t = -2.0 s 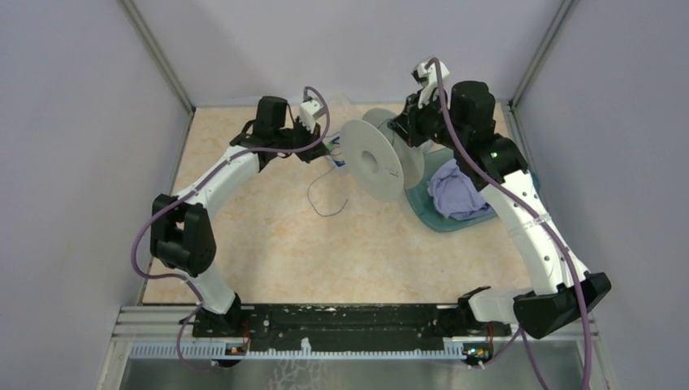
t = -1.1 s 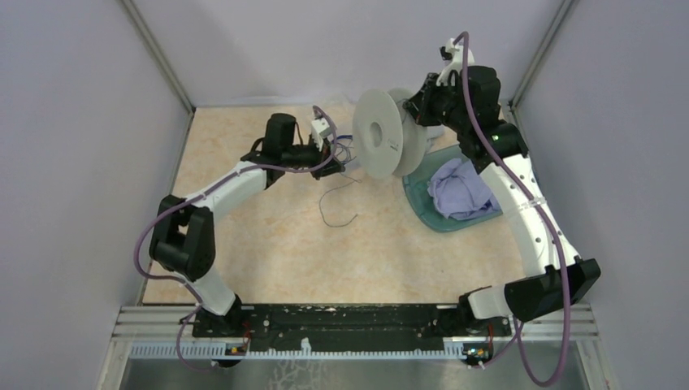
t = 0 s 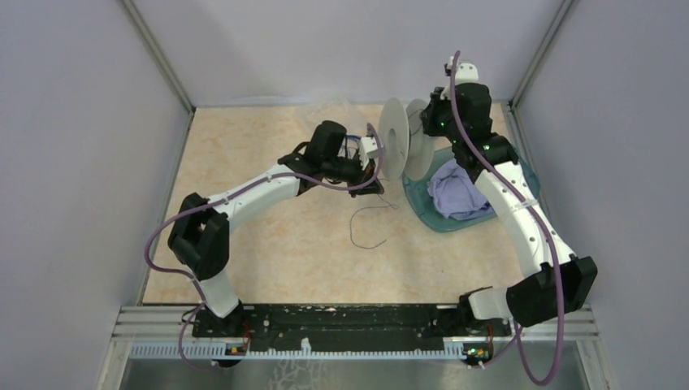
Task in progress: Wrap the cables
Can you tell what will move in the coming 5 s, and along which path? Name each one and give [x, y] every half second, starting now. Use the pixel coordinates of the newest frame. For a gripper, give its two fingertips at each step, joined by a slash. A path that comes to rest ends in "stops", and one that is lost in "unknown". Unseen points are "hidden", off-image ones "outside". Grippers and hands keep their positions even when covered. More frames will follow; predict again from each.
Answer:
white cable spool: [407, 139] [407, 145] [409, 151] [413, 159] [414, 168] [412, 175] [407, 181] [398, 177] [396, 176] [396, 168] [395, 153]
thin dark cable: [363, 217] [371, 217] [377, 222] [384, 220] [379, 186] [374, 175] [371, 175] [363, 182] [360, 183] [362, 178] [368, 158]
robot's left gripper: [384, 191]/[384, 191] [392, 184]/[392, 184] [395, 191]/[395, 191] [402, 186]/[402, 186] [397, 161]/[397, 162] [390, 153]/[390, 154] [374, 151]/[375, 152] [366, 150]/[366, 150] [364, 149]/[364, 149] [357, 154]/[358, 156] [348, 158]/[354, 169]
robot's right gripper: [423, 113]/[424, 113] [425, 120]/[425, 120] [423, 126]/[424, 126] [422, 132]/[423, 131] [422, 144]/[422, 143] [417, 150]/[417, 149] [411, 153]/[411, 153] [405, 147]/[405, 146] [405, 143]/[405, 143] [404, 136]/[404, 135] [405, 120]/[406, 120]

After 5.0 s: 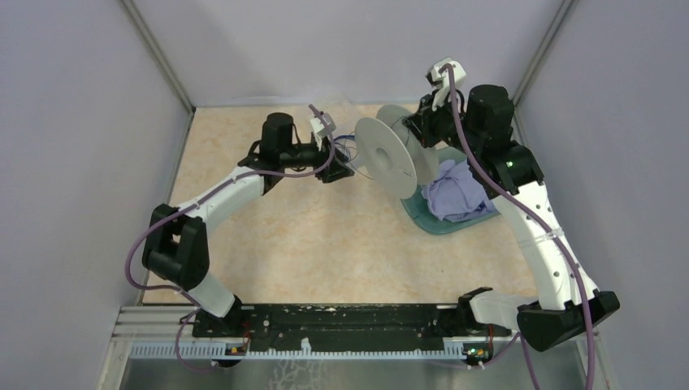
white cable spool: [395, 152] [388, 151] [386, 152] [384, 154] [382, 162] [380, 168] [378, 171] [377, 173] [378, 174] [380, 173] [385, 171]
thin dark cable: [368, 156] [382, 149] [382, 150] [382, 152] [381, 160] [379, 166] [378, 168] [377, 171] [378, 173] stops
robot's left gripper: [348, 159]/[354, 171] [348, 169]/[352, 189] [353, 168]/[355, 188] [362, 179]/[362, 200] [352, 172]/[353, 197] [350, 170]/[348, 196] [355, 174]/[351, 200] [366, 181]/[359, 205] [371, 206]/[367, 217] [377, 217]/[372, 232] [375, 230]/[375, 230]
robot's right gripper: [405, 119]/[406, 118] [398, 117]/[399, 117] [397, 119]/[398, 119] [397, 119]/[397, 119] [398, 123]/[398, 122] [390, 131]/[391, 130] [388, 133]/[388, 132] [386, 135]/[386, 135] [389, 135]/[389, 135] [391, 133]/[392, 133] [395, 133]/[396, 132]

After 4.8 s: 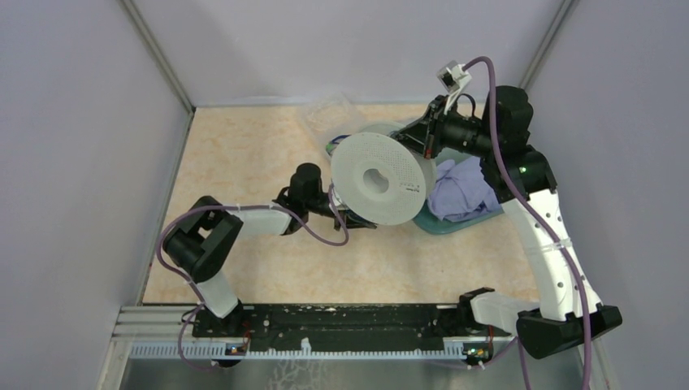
white cable spool: [382, 173] [392, 166] [400, 161] [409, 157] [421, 147] [422, 138] [425, 138] [419, 155] [419, 170] [409, 184] [401, 188]
thin dark cable: [379, 176] [376, 178] [375, 176] [372, 172] [371, 165] [379, 164] [397, 166] [411, 168] [411, 166] [399, 162] [389, 164]
robot's left gripper: [378, 225]/[378, 227] [368, 237]/[368, 237] [364, 226]/[364, 226] [355, 212]/[355, 212] [348, 213]/[348, 213] [353, 228]/[353, 228] [381, 231]/[381, 231] [405, 218]/[405, 218] [402, 180]/[402, 180] [385, 154]/[385, 154] [364, 159]/[364, 159]
robot's right gripper: [393, 134]/[393, 133] [405, 128]/[405, 127] [412, 123]/[413, 123] [417, 123]/[417, 122] [439, 111]/[440, 111] [441, 102]/[442, 102] [443, 111]/[444, 111] [433, 129]/[433, 129] [424, 141]/[425, 141] [412, 153]/[412, 153] [403, 158]/[404, 158]

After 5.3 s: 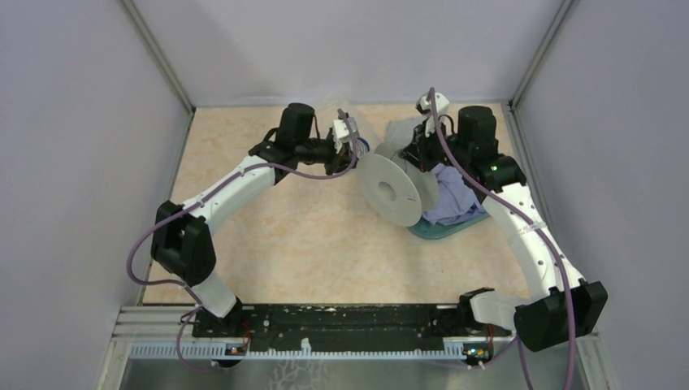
white cable spool: [396, 184] [392, 174] [393, 178] [396, 178] [392, 147] [387, 137] [384, 139] [384, 141] [385, 141] [385, 141] [396, 133]
thin dark cable: [384, 163] [375, 158] [376, 160] [396, 239] [370, 183] [354, 195] [358, 183] [353, 190] [353, 193] [352, 191] [365, 183]
robot's left gripper: [361, 163]/[361, 163] [359, 174]/[359, 176] [345, 169]/[347, 185] [330, 165]/[331, 187] [334, 175]/[337, 194] [341, 168]/[343, 189] [351, 183]/[349, 200] [351, 184]/[348, 202] [351, 185]/[349, 197] [352, 192]/[351, 195] [353, 211]/[353, 211]
robot's right gripper: [400, 152]/[400, 152] [397, 139]/[397, 139] [397, 144]/[398, 143] [400, 144]/[401, 143] [404, 113]/[404, 113] [400, 98]/[400, 98] [398, 101]/[399, 100] [398, 102]/[399, 102] [399, 103]/[399, 102] [399, 103]/[400, 102] [414, 97]/[414, 96]

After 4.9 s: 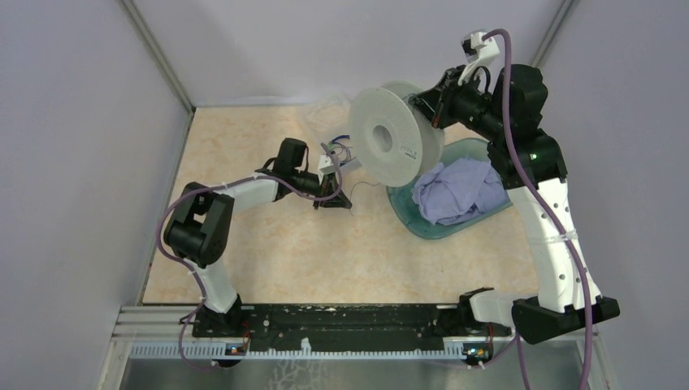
white cable spool: [395, 134] [403, 127] [394, 135] [389, 141] [389, 142] [398, 128] [408, 129] [410, 148] [414, 160] [408, 172] [399, 170]
thin dark cable: [364, 185] [376, 169] [363, 182] [353, 192] [355, 197] [366, 198] [389, 176] [405, 165] [395, 163] [384, 147] [376, 152]
robot's left gripper: [352, 206]/[352, 206] [362, 220]/[361, 222] [349, 186]/[352, 206] [359, 181]/[359, 194] [358, 196]/[358, 199] [356, 202]/[356, 202] [376, 227]/[376, 227] [410, 201]/[410, 201] [395, 168]/[395, 168] [369, 134]/[369, 134] [354, 121]/[354, 121]
robot's right gripper: [411, 98]/[411, 97] [419, 96]/[419, 96] [408, 100]/[409, 100] [404, 104]/[405, 104] [405, 104]/[405, 104] [415, 97]/[415, 97] [430, 91]/[431, 91] [425, 120]/[426, 120] [424, 133]/[425, 132] [416, 144]/[416, 143] [402, 152]/[403, 151]

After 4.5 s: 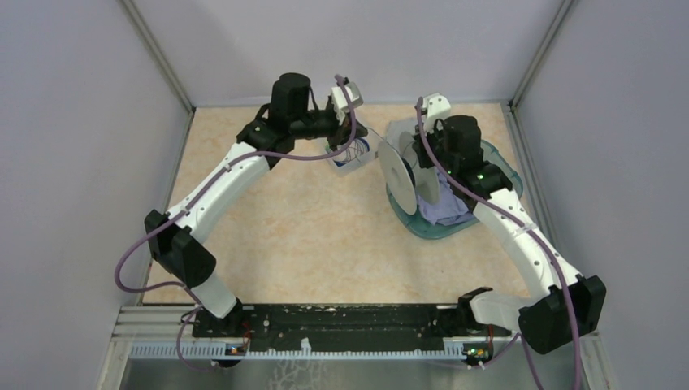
white cable spool: [408, 172] [399, 170] [389, 168] [381, 165] [380, 160] [379, 151] [370, 146] [364, 150] [366, 153] [370, 145] [370, 143]
thin dark cable: [383, 145] [376, 152] [368, 159] [362, 164] [357, 167] [353, 176] [353, 179] [360, 161] [363, 161] [366, 153] [367, 151]
robot's left gripper: [368, 132]/[368, 132] [353, 123]/[353, 123] [351, 148]/[351, 148] [351, 159]/[351, 159] [351, 166]/[351, 166] [354, 175]/[354, 175] [353, 170]/[353, 170] [354, 167]/[354, 168] [352, 179]/[351, 184] [353, 183]/[353, 187] [352, 185]/[353, 196]
robot's right gripper: [414, 144]/[415, 144] [402, 152]/[402, 151] [394, 147]/[394, 147] [389, 129]/[390, 129] [391, 125]/[391, 125] [396, 117]/[397, 117] [386, 112]/[387, 112] [380, 118]/[380, 118] [388, 116]/[388, 116] stops

